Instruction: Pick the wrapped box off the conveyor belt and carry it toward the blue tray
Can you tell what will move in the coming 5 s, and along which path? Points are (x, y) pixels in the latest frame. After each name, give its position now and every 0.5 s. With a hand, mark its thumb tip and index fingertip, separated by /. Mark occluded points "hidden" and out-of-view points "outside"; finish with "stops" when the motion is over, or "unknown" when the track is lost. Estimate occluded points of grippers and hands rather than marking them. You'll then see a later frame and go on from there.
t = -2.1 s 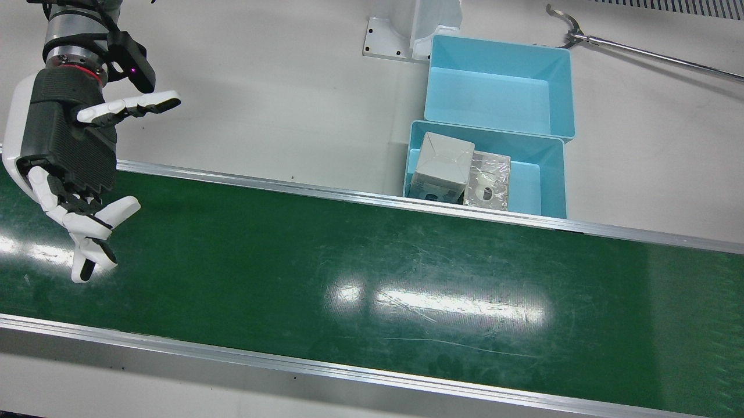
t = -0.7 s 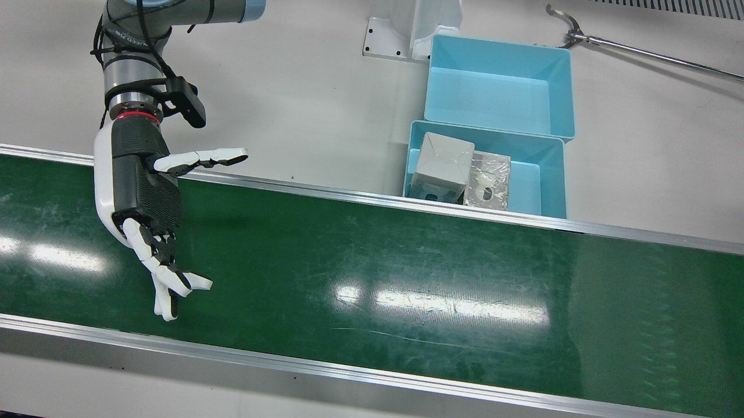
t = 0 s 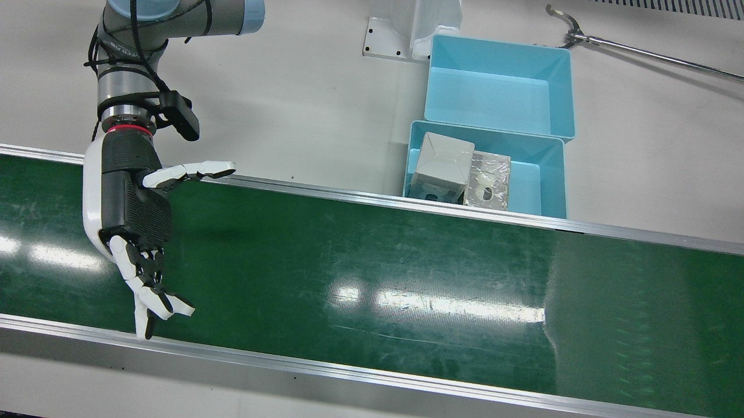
white plastic-wrapped box: hidden hidden hidden hidden (742, 324) (737, 325) (731, 325) (712, 318) (694, 312) (669, 307) (642, 302)

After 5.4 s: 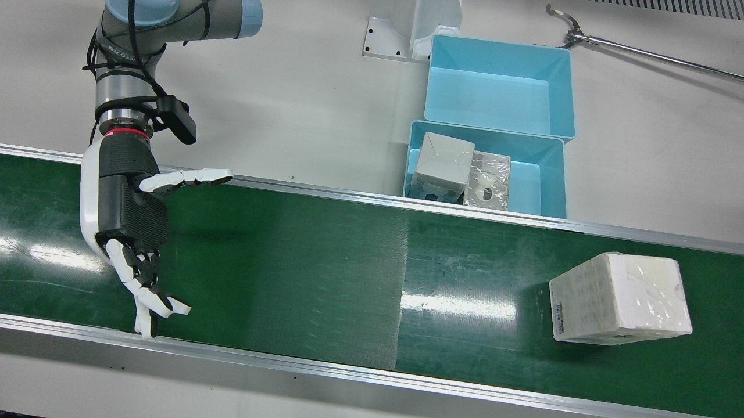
white plastic-wrapped box: (620, 298) (594, 295) (569, 292) (544, 289) (519, 286) (487, 281) (455, 276) (420, 271) (383, 266) (351, 258) (361, 230)
five-fingered robot hand: (233, 175)/(169, 315) (233, 178)/(169, 317) (233, 180)/(169, 320) (236, 183)/(172, 322) (246, 187)/(184, 323) (255, 189)/(193, 324) (263, 191)/(203, 326) (288, 196)/(233, 330) (320, 203)/(272, 336) (349, 206)/(309, 336) (365, 180)/(327, 294)

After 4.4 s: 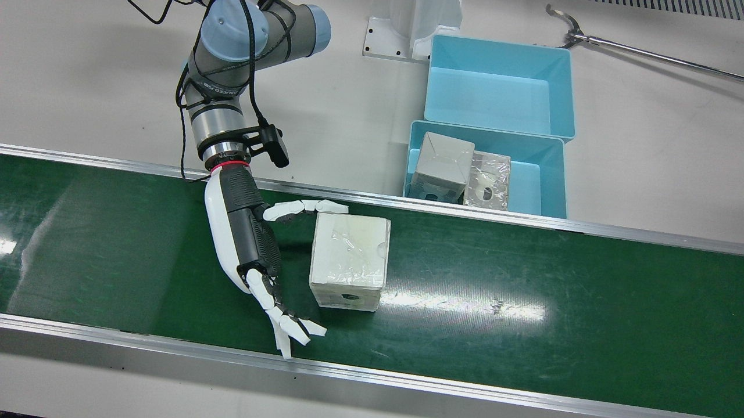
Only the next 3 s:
white plastic-wrapped box: (350, 261) (359, 233) (369, 205) (404, 178) (473, 153) (537, 129) (542, 137)
five-fingered robot hand: (348, 209)/(307, 341) (363, 183)/(325, 299) (378, 157)/(342, 257) (412, 133)/(385, 223) (471, 110)/(459, 199) (527, 90)/(531, 179) (549, 95)/(559, 209)

